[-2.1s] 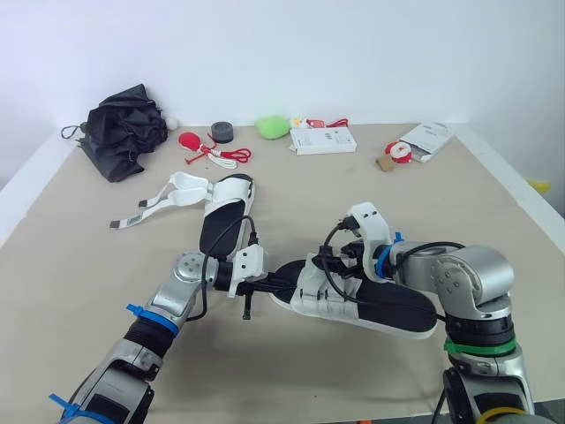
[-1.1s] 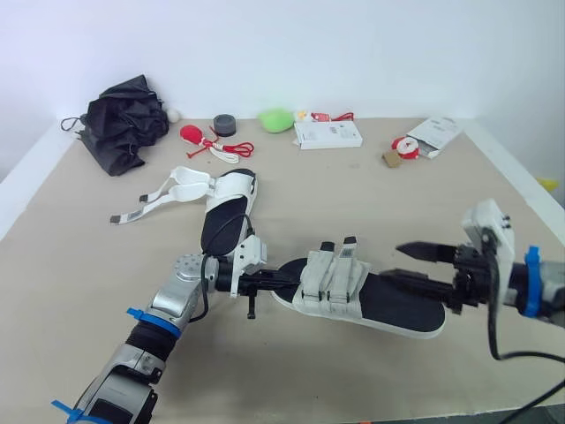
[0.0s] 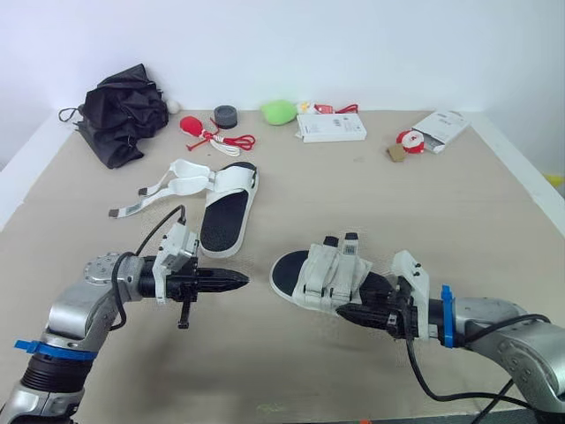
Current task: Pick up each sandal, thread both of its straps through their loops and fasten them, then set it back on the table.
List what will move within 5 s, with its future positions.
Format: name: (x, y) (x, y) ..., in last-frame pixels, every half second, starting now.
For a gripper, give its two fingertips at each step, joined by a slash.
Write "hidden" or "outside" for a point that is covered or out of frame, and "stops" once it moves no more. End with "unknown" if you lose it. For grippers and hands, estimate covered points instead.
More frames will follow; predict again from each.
black and white sandal: (353, 291) (374, 276) (410, 221) (427, 215) (418, 211) (426, 212) (426, 212) stops
black and white sandal: (219, 205) (218, 205) (210, 205) (212, 204) (207, 206) (214, 203) (214, 202) (223, 209) (244, 232) (265, 255) (274, 264)
left gripper: (249, 279)/(249, 282) (253, 252)/(253, 254) (265, 227)/(265, 230) (262, 225)/(262, 228) (218, 226)/(220, 230) (242, 219)/(217, 206) (252, 203)/(228, 193) (257, 206)/(238, 199) (263, 240)/(251, 235) (269, 274)/(263, 270) (270, 288)/(267, 285)
right gripper: (335, 310)/(358, 290) (347, 275)/(369, 261) (381, 210)/(402, 201) (395, 212)/(420, 200) (335, 259)/(356, 230) (303, 257)/(323, 226) (295, 252)/(316, 222) (301, 255)/(320, 227) (316, 265)/(328, 244) (330, 276)/(337, 262) (335, 276)/(338, 269)

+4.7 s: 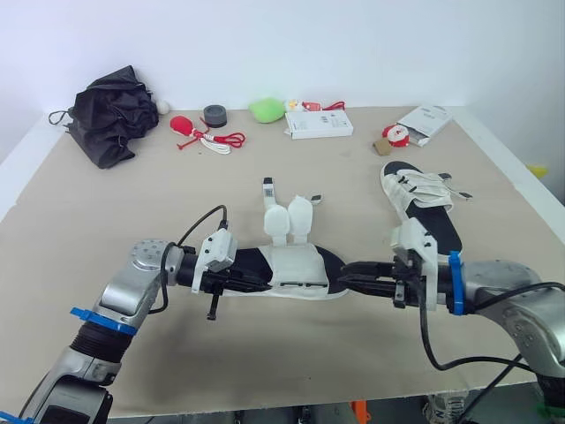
black and white sandal: (423, 208) (424, 208) (420, 208) (417, 212) (414, 212) (412, 211) (413, 211) (415, 211) (412, 212) (409, 212) (407, 212)
left gripper: (271, 287)/(268, 284) (270, 289)/(267, 286) (268, 285)/(266, 284) (268, 285)/(266, 284) (233, 238)/(228, 223) (236, 261)/(227, 240) (238, 272)/(228, 249) (240, 268)/(231, 245) (245, 250)/(236, 237) (255, 206)/(245, 219) (267, 178)/(252, 202)
right gripper: (336, 280)/(341, 269) (333, 274)/(336, 269) (318, 267)/(320, 263) (315, 269)/(317, 264) (307, 271)/(309, 267) (309, 265)/(311, 260) (311, 262)/(313, 258) (313, 265)/(314, 261) (312, 267)/(313, 263) stops

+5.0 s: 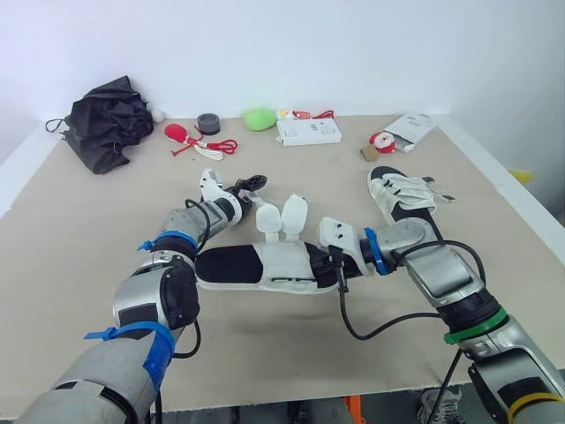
left gripper: (267, 178)/(252, 202) (268, 180)/(261, 192) (278, 191)/(275, 194) (285, 238)/(283, 238) (262, 304)/(264, 292) (241, 345)/(247, 320) (260, 361)/(259, 353) (264, 316)/(263, 311) (268, 271)/(267, 269) (292, 234)/(290, 234) (291, 237)/(289, 237)

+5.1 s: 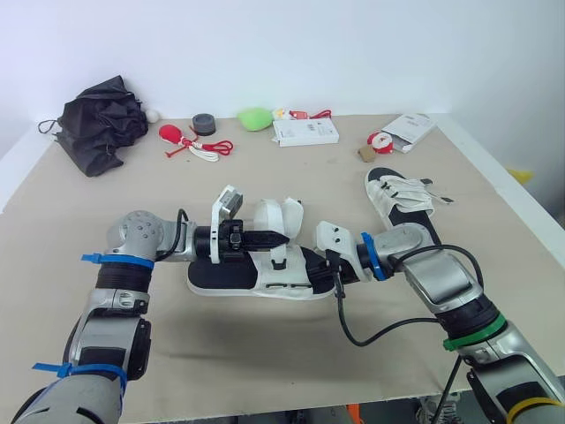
black and white sandal: (264, 265) (264, 265) (263, 266) (262, 267) (261, 268) (261, 269) (261, 269) (263, 270) (261, 274) (259, 276) (260, 271)
left gripper: (290, 239)/(288, 239) (291, 251)/(290, 251) (286, 264)/(284, 263) (282, 276)/(281, 274) (278, 291)/(277, 286) (252, 325)/(251, 305) (264, 332)/(259, 309) (278, 318)/(275, 310) (270, 326)/(268, 323) (270, 312)/(268, 309) (288, 260)/(286, 260)

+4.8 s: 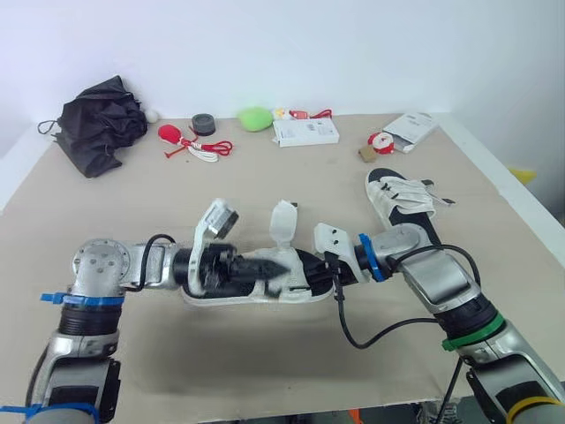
left gripper: (290, 270)/(288, 269) (285, 245)/(284, 248) (282, 225)/(282, 232) (281, 226)/(278, 237) (275, 217)/(265, 237) (274, 187)/(266, 215) (299, 183)/(287, 212) (319, 184)/(302, 211) (314, 189)/(306, 200) (308, 221)/(306, 222) (303, 258)/(306, 252)

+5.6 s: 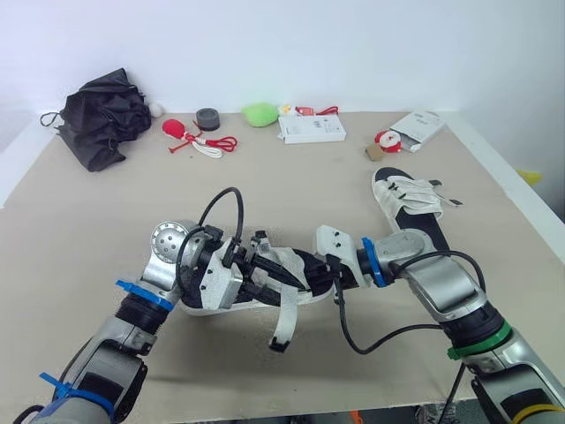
left gripper: (297, 303)/(305, 288) (271, 313)/(290, 277) (264, 335)/(274, 300) (275, 356)/(276, 327) (293, 358)/(290, 333) (296, 348)/(294, 340) (280, 265)/(278, 263) (304, 244)/(302, 243) (313, 260)/(311, 258) (312, 270)/(310, 267) (312, 270)/(311, 267)

